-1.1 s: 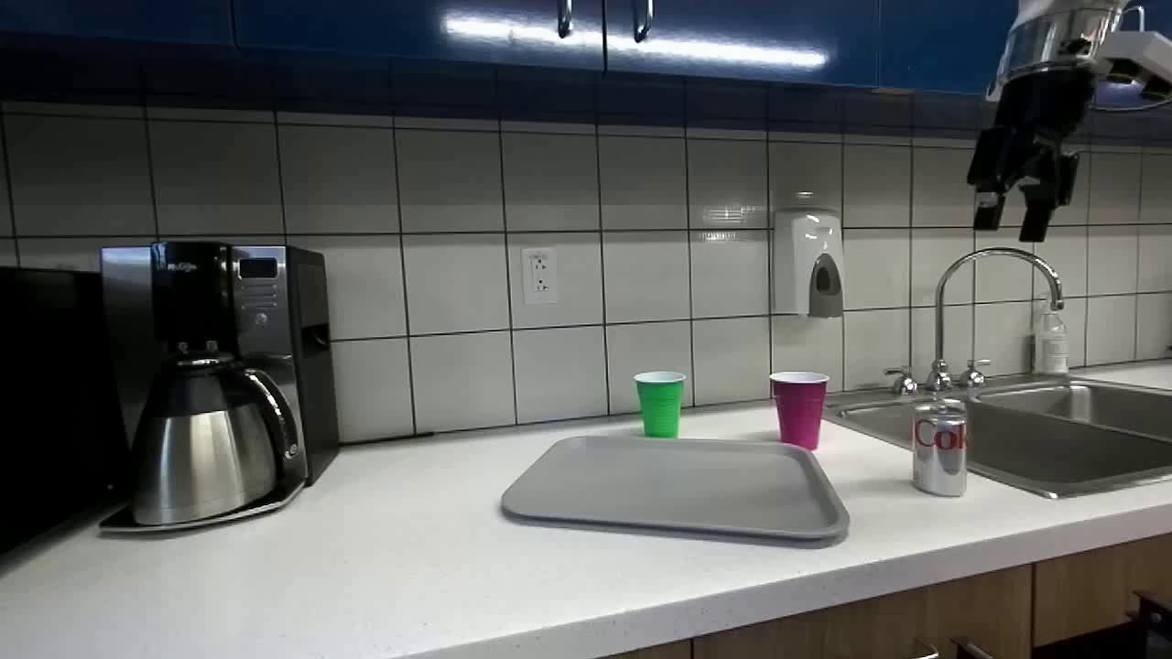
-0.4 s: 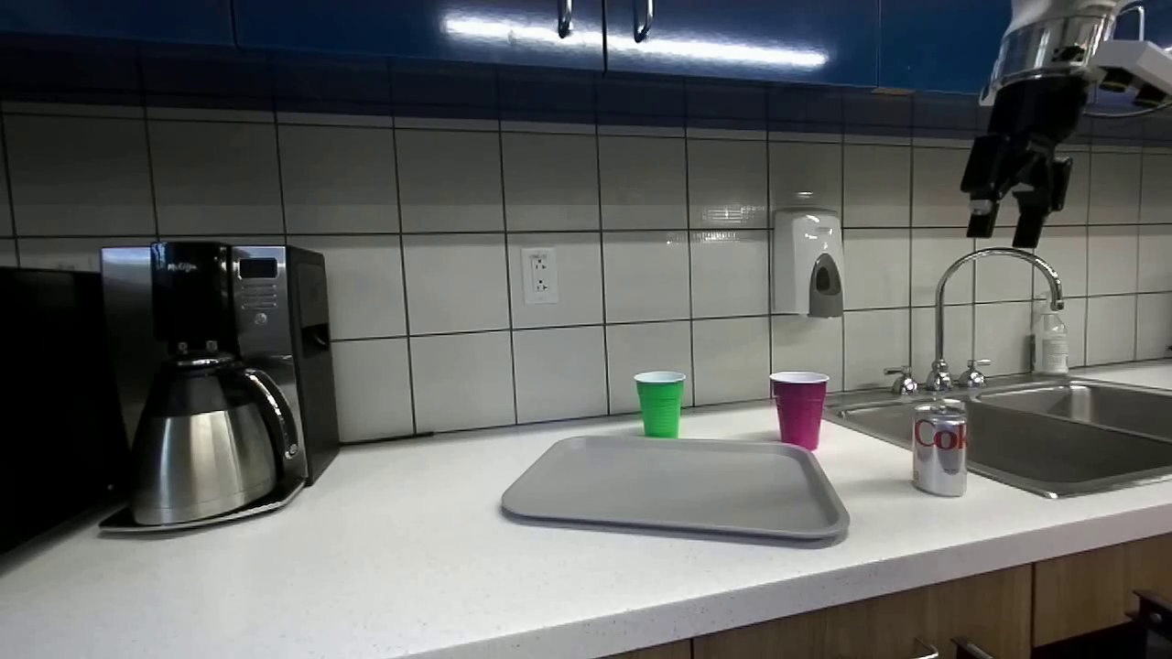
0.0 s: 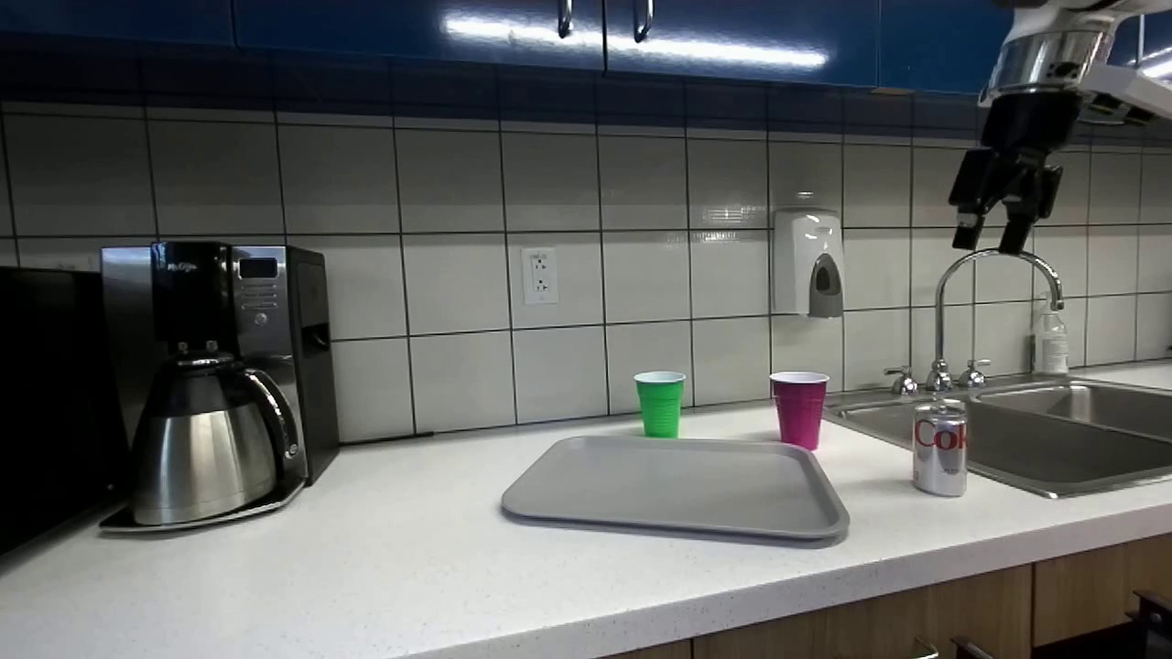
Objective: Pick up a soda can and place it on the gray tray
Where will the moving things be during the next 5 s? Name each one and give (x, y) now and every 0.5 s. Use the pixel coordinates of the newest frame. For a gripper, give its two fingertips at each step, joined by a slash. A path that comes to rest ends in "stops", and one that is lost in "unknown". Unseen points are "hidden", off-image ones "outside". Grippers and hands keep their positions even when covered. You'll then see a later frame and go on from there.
gripper: (1006, 253)/(968, 250) (990, 275)/(951, 277) (975, 297)/(936, 303) (966, 330)/(927, 339) (958, 361)/(918, 373) (953, 384)/(913, 398) (956, 403)/(916, 418) (970, 422)/(931, 439) (958, 432)/(920, 449) (952, 441)/(926, 453) (950, 439)/(924, 451)

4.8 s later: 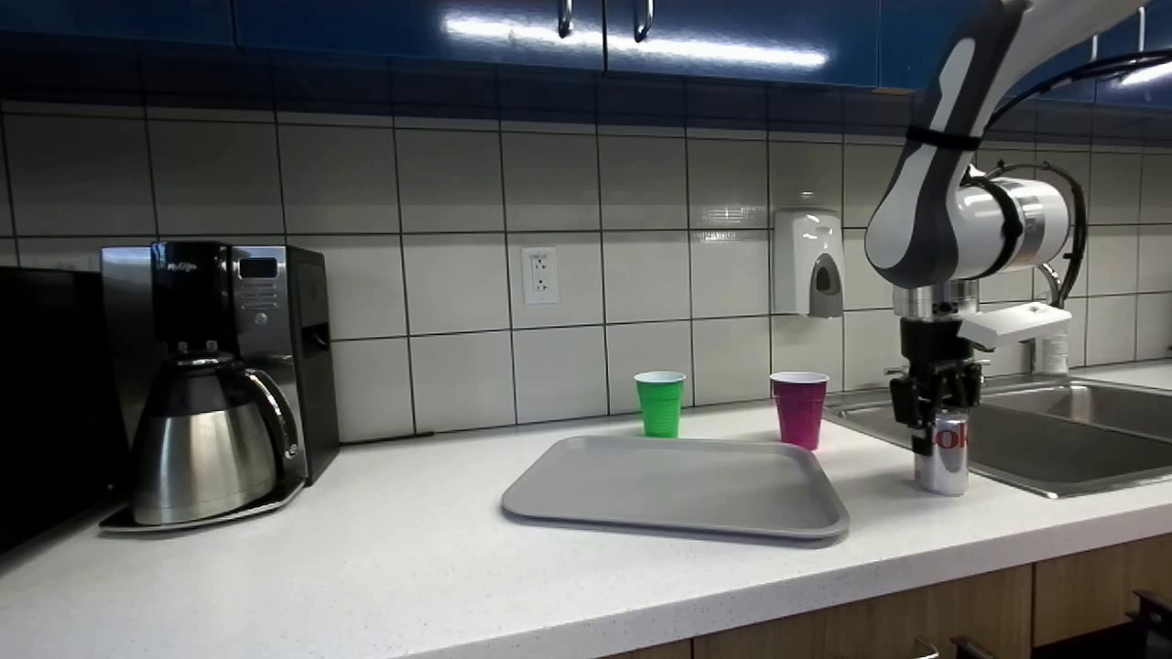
silver Diet Coke can: (941, 449) (924, 418) (890, 389) (849, 367) (809, 373) (790, 396) (785, 423) (784, 440) (785, 455) stops
gripper: (951, 441)/(926, 453) (936, 415)/(909, 425) (911, 374)/(883, 382) (861, 363)/(834, 370) (820, 367)/(795, 373) (801, 388)/(777, 395) (795, 416)/(772, 425) (792, 434)/(770, 444) (795, 432)/(766, 445) (794, 421)/(762, 435) (782, 398)/(749, 410)

